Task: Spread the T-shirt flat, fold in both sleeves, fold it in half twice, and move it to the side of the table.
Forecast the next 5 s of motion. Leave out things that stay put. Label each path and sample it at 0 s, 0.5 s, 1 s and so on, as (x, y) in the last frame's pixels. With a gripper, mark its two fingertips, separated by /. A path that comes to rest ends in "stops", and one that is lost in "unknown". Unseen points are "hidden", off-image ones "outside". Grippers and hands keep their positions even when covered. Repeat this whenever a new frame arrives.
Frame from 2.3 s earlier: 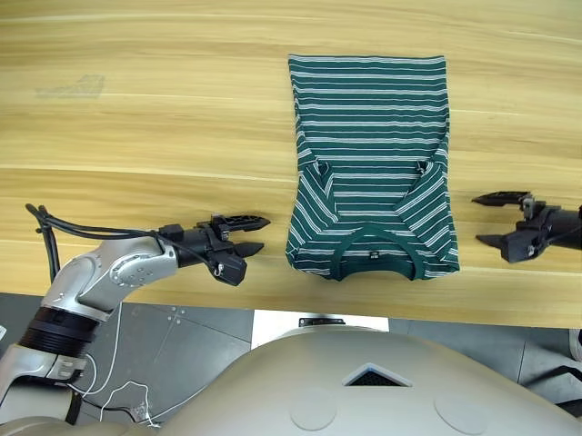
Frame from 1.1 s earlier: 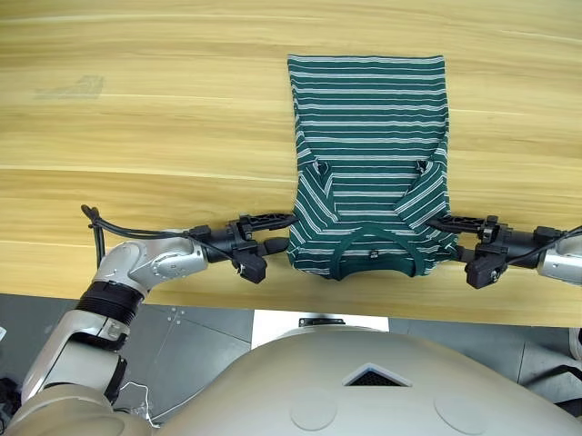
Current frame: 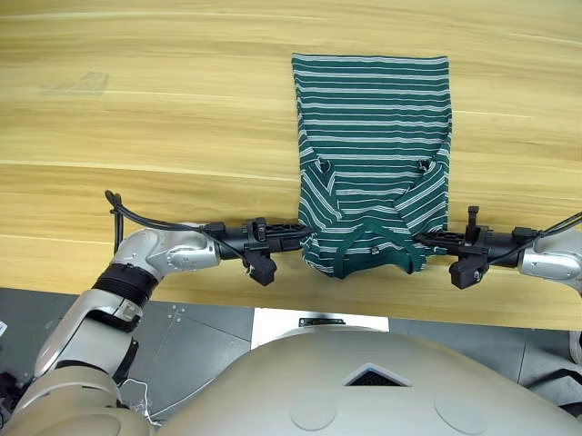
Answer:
green striped T-shirt: (374, 163) (370, 166) (366, 168) (348, 179) (342, 137) (343, 120) (342, 118) (342, 118) (341, 121) (334, 138) (341, 157)
left gripper: (315, 230)/(312, 234) (304, 233)/(301, 237) (293, 236)/(290, 240) (282, 249)/(277, 253) (262, 134)/(258, 130) (257, 90)/(248, 86) (271, 106)/(240, 96) (313, 127)/(269, 100) (308, 112)/(268, 105) (299, 160)/(257, 155) (323, 197)/(283, 188)
right gripper: (413, 238)/(418, 242) (412, 241)/(418, 245) (412, 244)/(418, 249) (412, 218)/(418, 229) (411, 103)/(409, 114) (397, 66)/(407, 54) (403, 63)/(426, 56) (400, 37)/(430, 30) (396, 33)/(426, 27) (426, 22)/(458, 18) (392, 61)/(424, 55)

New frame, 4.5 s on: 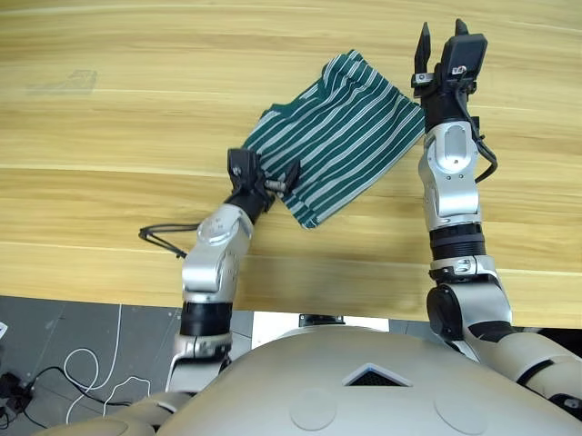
green striped T-shirt: (334, 138) (341, 157) (349, 175) (351, 176) (353, 173) (354, 176) (354, 179) (351, 174) stops
left gripper: (299, 160)/(257, 155) (323, 197)/(283, 188) (346, 234)/(309, 220) (359, 240)/(323, 221) (369, 238)/(334, 215) (347, 258)/(318, 231) (346, 171)/(308, 146) (364, 130)/(326, 114) (323, 118)/(285, 105) (297, 162)/(262, 133) (277, 200)/(249, 168)
right gripper: (426, 22)/(458, 18) (392, 61)/(424, 55) (359, 101)/(389, 92) (350, 96)/(379, 88) (348, 81)/(375, 73) (374, 108)/(402, 105) (381, 147)/(409, 146) (378, 143)/(406, 141) (388, 136)/(415, 130) (444, 115)/(475, 102) (478, 110)/(508, 97)

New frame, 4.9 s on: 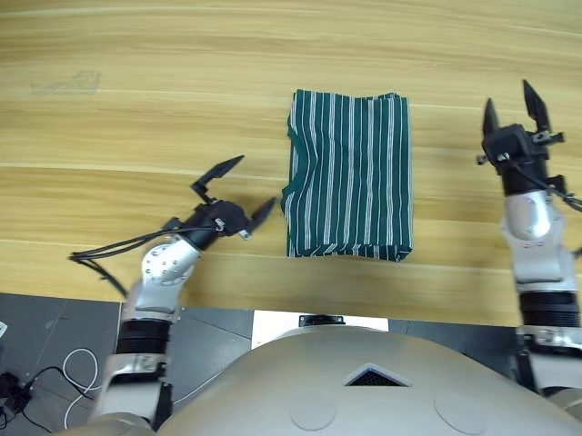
green striped T-shirt: (349, 174) (346, 177) (344, 179) (344, 179) (344, 179) (345, 178) (344, 180) (342, 179) (341, 175) (340, 171) (334, 201)
left gripper: (276, 197)/(245, 155) (284, 214)/(266, 220) (295, 223)/(285, 262) (280, 209)/(269, 249) (302, 206)/(289, 247) (311, 201)/(302, 243) (314, 207)/(305, 242) (308, 225)/(303, 237) (305, 221)/(300, 229) (301, 216)/(297, 222) (305, 261)/(301, 266)
right gripper: (489, 98)/(524, 79) (434, 159)/(446, 167) (399, 206)/(397, 233) (397, 238)/(398, 264) (386, 238)/(387, 265) (394, 213)/(397, 243) (372, 224)/(378, 253) (366, 238)/(372, 247) (367, 233)/(372, 240) (368, 227)/(373, 233) (367, 247)/(372, 251)

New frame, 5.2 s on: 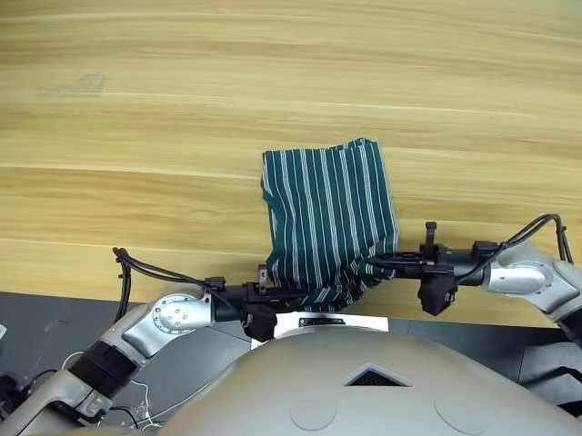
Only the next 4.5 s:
green striped T-shirt: (330, 223) (324, 181) (319, 153) (318, 147) (318, 147) (318, 144) (414, 108) (471, 129) (509, 143) (517, 146)
left gripper: (309, 292)/(305, 298) (296, 183)/(288, 178) (290, 148)/(273, 141) (276, 138)/(249, 130) (269, 110)/(226, 105) (268, 88)/(223, 84) (244, 104)/(201, 104) (178, 141)/(141, 153) (154, 141)/(120, 159) (194, 86)/(158, 101)
right gripper: (366, 261)/(371, 265) (374, 168)/(372, 183) (342, 111)/(356, 96) (332, 87)/(362, 58) (328, 120)/(362, 84) (292, 133)/(316, 105) (419, 87)/(448, 80) (521, 118)/(532, 108) (543, 112)/(554, 103) (444, 51)/(485, 49)

